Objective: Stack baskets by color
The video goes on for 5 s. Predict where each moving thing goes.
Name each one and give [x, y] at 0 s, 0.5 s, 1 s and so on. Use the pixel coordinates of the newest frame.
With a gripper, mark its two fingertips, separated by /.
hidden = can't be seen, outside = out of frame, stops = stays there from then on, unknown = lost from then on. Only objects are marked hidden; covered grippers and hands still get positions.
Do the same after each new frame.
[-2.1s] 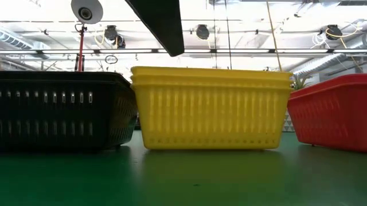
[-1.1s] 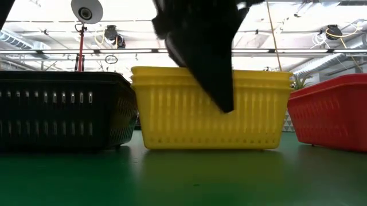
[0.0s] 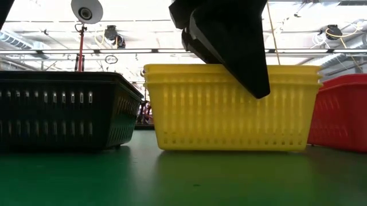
robot's left gripper: [254, 93]/[263, 93] [246, 11]/outside outside [147, 20]/[150, 22] [134, 15]/[131, 9] [111, 17]/[106, 12] [115, 18]/[111, 14] [115, 19]/[111, 14] [116, 17]/[112, 13] [116, 17]/[112, 12] [118, 13]/[114, 8]
robot's right gripper: outside outside [293, 0]/[288, 1] [265, 0]/[263, 0] [208, 43]/[208, 42] [205, 87]/[206, 86] [209, 113]/[209, 112] [210, 118]/[210, 117] [211, 111]/[211, 108] [215, 116]/[215, 113] [217, 118]/[217, 116]

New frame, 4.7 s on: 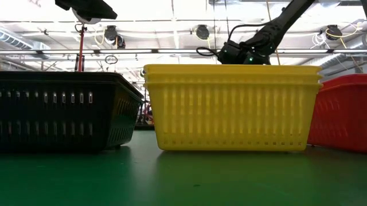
black plastic basket: hidden hidden hidden hidden hidden hidden hidden [199, 70] [199, 60] [198, 58] [195, 64]
robot's left gripper: [117, 16]/[112, 11] [118, 12]/[114, 7] [118, 12]/[114, 7] [119, 11]/[114, 6] [119, 11]/[115, 6] [119, 11]/[114, 6] [123, 22]/[122, 18] [139, 27]/[138, 16] [172, 17]/[172, 10] [189, 35]/[192, 33] [184, 53]/[186, 53]
robot's right gripper: [217, 118]/[216, 115] [217, 117]/[217, 116] [215, 118]/[215, 117] [214, 117]/[214, 115] [214, 118]/[213, 117] [213, 124]/[213, 124] [208, 105]/[208, 105] [208, 74]/[208, 74] [208, 73]/[208, 73] [207, 71]/[207, 71] [204, 76]/[204, 76]

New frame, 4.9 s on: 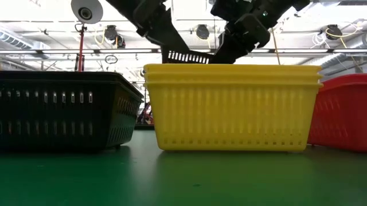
black plastic basket: [196, 64] [194, 66] [193, 68] [192, 70] [176, 50] [140, 22] [110, 10] [88, 6] [69, 5] [65, 17] [62, 32]
robot's left gripper: [185, 51]/[188, 50] [184, 56]/[185, 55] [182, 59]/[182, 59] [180, 59]/[180, 59] [168, 27]/[168, 27] outside outside outside outside outside outside
robot's right gripper: [204, 76]/[204, 76] [204, 76]/[204, 76] [201, 70]/[200, 70] [201, 34]/[198, 36] outside outside/[230, 4] [255, 2]/[247, 18] [261, 2]/[254, 21] stops

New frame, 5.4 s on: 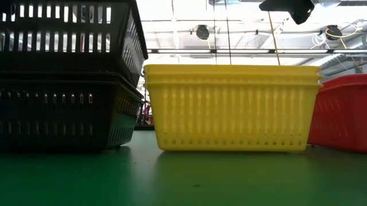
black plastic basket: [62, 42] [61, 52] [58, 62] [59, 70] [61, 96] [62, 106] stops
robot's left gripper: [9, 10]/[6, 10] [9, 24]/[6, 23] [5, 37]/[1, 36] [12, 37]/[4, 36] [14, 60]/[1, 59] [26, 2]/outside [38, 50]/[21, 48] [17, 92]/outside [19, 109]/[3, 113] [29, 110]/[20, 113] [12, 106]/outside
robot's right gripper: [262, 1]/[256, 20] [262, 1]/[256, 20] [262, 1]/[256, 19] [262, 1]/[256, 19] [262, 1]/[256, 19] [262, 1]/[256, 19] [264, 3]/[256, 18] [267, 5]/[255, 14] [256, 14]/[247, 20] stops

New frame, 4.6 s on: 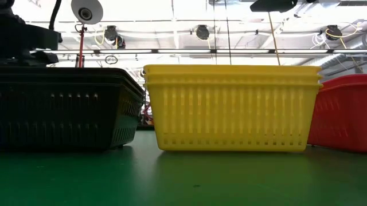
red plastic basket: hidden hidden hidden [86, 80] [143, 56] [169, 48] [183, 46] [188, 46] [191, 48] [193, 52] [208, 32]
robot's left gripper: [30, 110]/[15, 114] [5, 110]/outside outside [34, 94]/[33, 94] [123, 50]/[123, 50] [161, 53]/[161, 53] [163, 47]/[163, 47] [166, 44]/[166, 44] [171, 40]/[171, 40] [179, 28]/[178, 33] [145, 7]/[144, 7]
robot's right gripper: [256, 13]/[247, 20] [256, 13]/[247, 20] [255, 10]/[246, 17] outside outside [191, 26]/[195, 22] [198, 40]/[201, 34] [202, 47]/[203, 42] [203, 49]/[203, 47] [207, 53]/[207, 53] [228, 33]/[228, 33]

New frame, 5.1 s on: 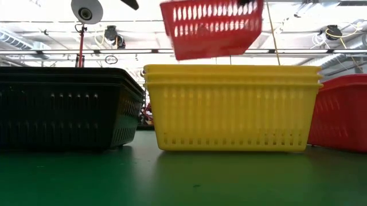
red plastic basket: [212, 27] [271, 16] [329, 4] [340, 3] [338, 7] [337, 14] [338, 27] [339, 57] [340, 72] [342, 87] [343, 105]
robot's left gripper: [138, 9]/[138, 8] [118, 12]/[118, 14] [121, 19]/[121, 18] [125, 20]/[125, 18] [126, 20]/[126, 18] [127, 22]/[127, 20] [127, 22]/[127, 20] [132, 22]/[132, 21] stops
robot's right gripper: [235, 22]/[234, 22] outside outside outside outside outside outside outside outside outside outside

